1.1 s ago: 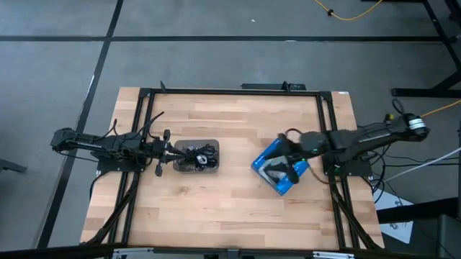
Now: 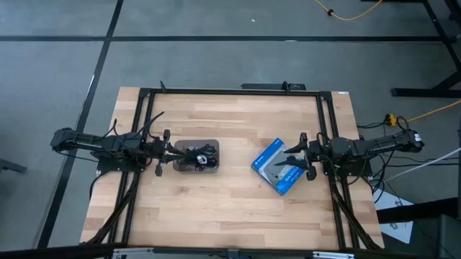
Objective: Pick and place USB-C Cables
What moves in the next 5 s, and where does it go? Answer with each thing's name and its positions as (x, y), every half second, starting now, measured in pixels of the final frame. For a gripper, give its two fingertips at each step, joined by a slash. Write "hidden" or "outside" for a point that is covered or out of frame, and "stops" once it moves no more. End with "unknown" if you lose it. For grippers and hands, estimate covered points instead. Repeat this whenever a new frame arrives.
robot's right gripper: (286, 162)/(284, 153) (293, 157)/(291, 148) stops

